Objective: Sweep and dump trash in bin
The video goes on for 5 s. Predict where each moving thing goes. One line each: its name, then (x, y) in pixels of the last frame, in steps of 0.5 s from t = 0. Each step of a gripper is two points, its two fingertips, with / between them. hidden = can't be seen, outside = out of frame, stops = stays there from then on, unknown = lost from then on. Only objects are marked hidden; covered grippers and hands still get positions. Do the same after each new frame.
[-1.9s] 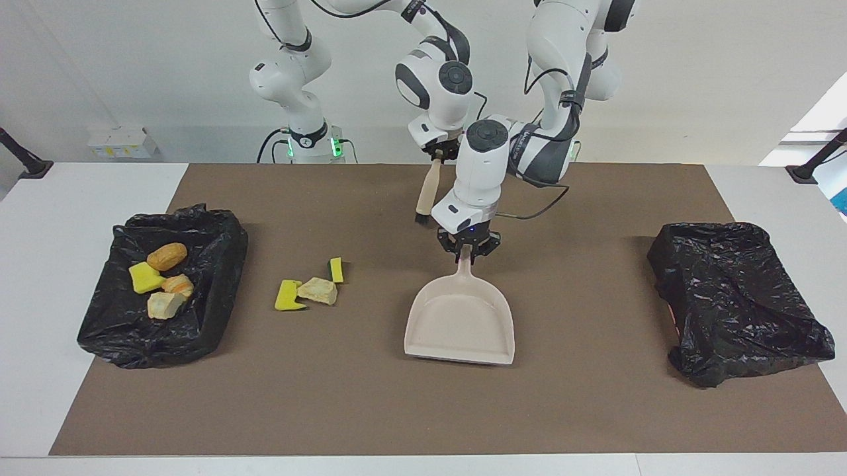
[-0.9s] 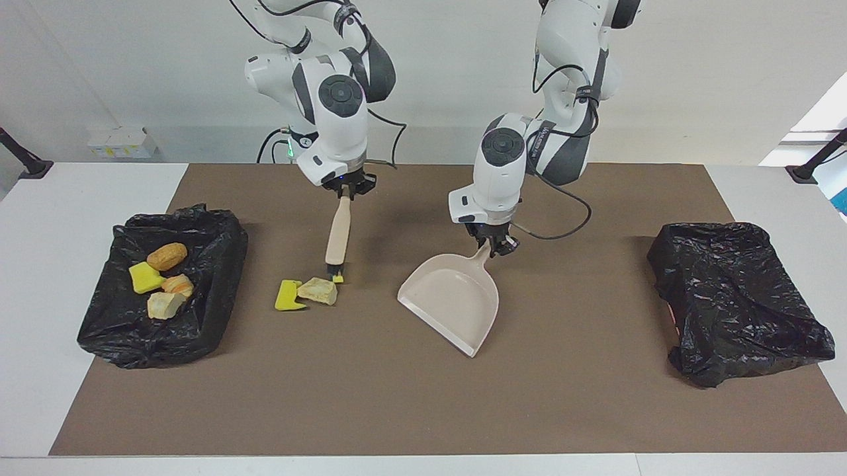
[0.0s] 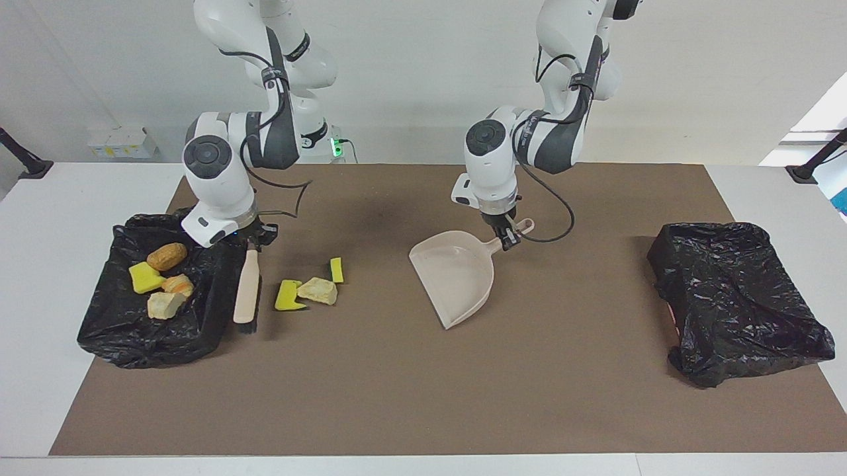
beige dustpan: (457, 272) (457, 266) (457, 261) (458, 253) (458, 249) (459, 251) (463, 254) (467, 256) (489, 258) (548, 260) (636, 262)
beige hand brush: (247, 284) (265, 279) (312, 277) (367, 268) (413, 254) (423, 247) (404, 236) (389, 234) (387, 232) (406, 223) (435, 210)
large yellow sponge piece: (288, 296) (290, 296) (333, 291) (389, 281) (436, 268) (446, 267) (439, 271) (443, 272) (461, 274) (518, 274) (611, 276)
small yellow-green sponge piece: (336, 270) (336, 270) (349, 264) (380, 255) (423, 241) (435, 236) (430, 239) (433, 241) (452, 242) (507, 239) (589, 241)
bread chunk: (318, 291) (318, 291) (354, 281) (406, 265) (449, 248) (456, 247) (455, 249) (458, 250) (478, 254) (537, 256) (625, 257)
robot's left gripper: (501, 240)/(507, 249) (501, 236)/(506, 244) (502, 232)/(507, 240) (501, 226)/(506, 234) (501, 224)/(505, 232) (501, 225)/(506, 234) (506, 228)/(511, 236) (506, 229)/(511, 237) (531, 239)/(536, 248) (600, 242)/(605, 252) (690, 240)/(699, 250)
robot's right gripper: (248, 249)/(259, 249) (257, 245)/(268, 245) (304, 246)/(314, 244) (358, 240)/(367, 239) (411, 226)/(419, 224) (418, 218)/(427, 216) (392, 203)/(402, 201) (378, 203)/(388, 202) (372, 202)/(381, 200) (395, 195)/(404, 194) (425, 182)/(433, 182)

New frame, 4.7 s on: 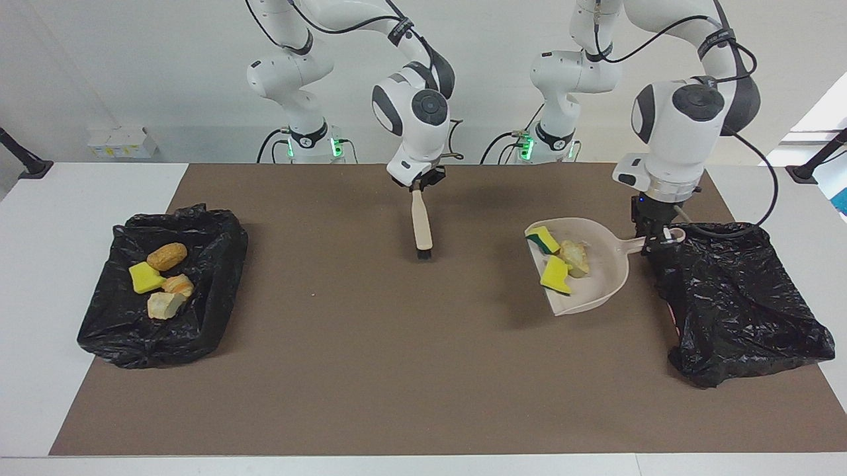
beige dustpan: (585, 262) (682, 263) (767, 261) (794, 266) (814, 265) (814, 250) (741, 268) (630, 297) (538, 314) (499, 310) (472, 322)
beige hand brush: (421, 217) (447, 204) (449, 199) stops
large yellow sponge piece: (556, 275) (660, 277) (744, 275) (764, 287) (755, 310) (765, 315) hidden hidden (765, 313) stops
small yellow-green sponge piece: (543, 239) (630, 242) (709, 241) (720, 266) (715, 278) (707, 283) stops
bread chunk: (574, 257) (670, 257) (753, 254) (768, 260) (737, 274) (740, 291) hidden hidden (740, 291) stops
robot's left gripper: (641, 243)/(648, 253) (739, 233)/(750, 243) (831, 226)/(845, 236) outside outside outside (804, 214)/(819, 224) (677, 239)/(692, 246) (545, 258)/(558, 262) (490, 254)/(502, 255) (458, 273)/(470, 273)
robot's right gripper: (411, 190)/(420, 190) (439, 179)/(448, 178) (439, 174)/(451, 174) (429, 166)/(461, 168) (413, 173)/(448, 174) (378, 190)/(417, 187) (300, 204)/(343, 197) (228, 205)/(274, 197) (186, 189)/(233, 183) (177, 177)/(225, 175) (183, 178)/(232, 174)

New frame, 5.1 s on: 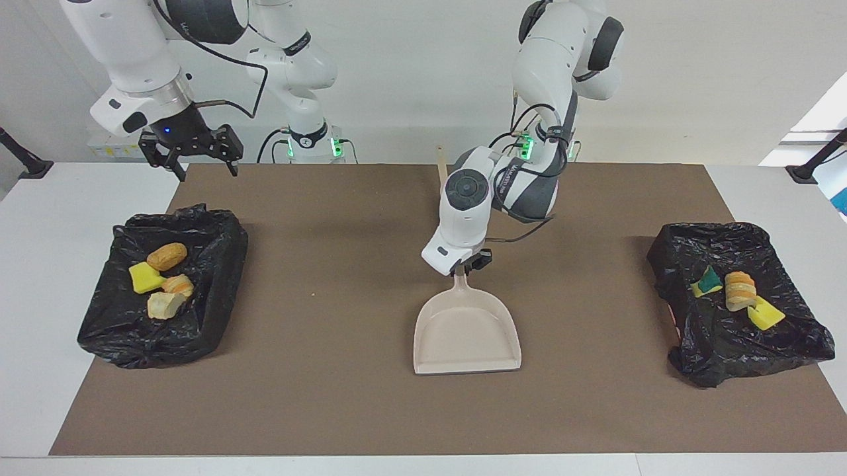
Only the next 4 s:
robot's left gripper: (453, 274)/(465, 274) (446, 274)/(462, 273) (449, 265)/(480, 266) (516, 236)/(561, 237) (601, 183)/(651, 184) (653, 155)/(704, 157) (684, 146)/(735, 150) (684, 153)/(735, 157) (677, 149)/(728, 154)

